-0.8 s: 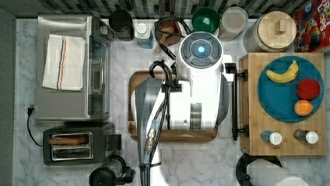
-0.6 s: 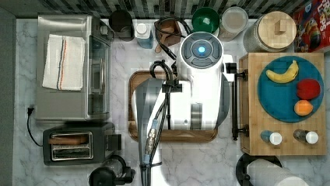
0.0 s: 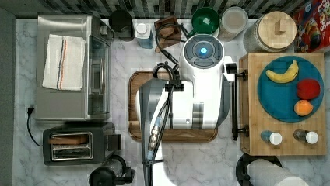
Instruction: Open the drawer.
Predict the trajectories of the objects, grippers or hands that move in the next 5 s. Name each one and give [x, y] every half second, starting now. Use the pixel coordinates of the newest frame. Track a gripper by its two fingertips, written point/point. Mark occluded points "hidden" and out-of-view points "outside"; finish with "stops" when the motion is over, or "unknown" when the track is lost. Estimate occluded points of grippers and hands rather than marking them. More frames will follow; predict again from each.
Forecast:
wooden drawer with black handle: [270, 104] [270, 104] [270, 104] [270, 104] [270, 104] [270, 104] [270, 104] [270, 104] [270, 104] [267, 104] [257, 104]
robot gripper: [187, 69]/[208, 71] [201, 74]/[220, 82] [212, 79]/[229, 91] [219, 85]/[233, 99] [225, 92]/[237, 108] [230, 97]/[240, 115] [231, 98]/[239, 116] [231, 98]/[239, 116] [232, 99]/[239, 115] [229, 99]/[235, 114] [217, 98]/[223, 113]

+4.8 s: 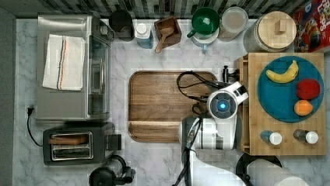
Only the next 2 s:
wooden drawer with black handle: [263, 104] [247, 104] [230, 104] [223, 104] [223, 104]
robot gripper: [225, 98]/[230, 113] [206, 97]/[212, 112] [188, 96]/[194, 111] [180, 96]/[186, 111] [180, 96]/[186, 111]

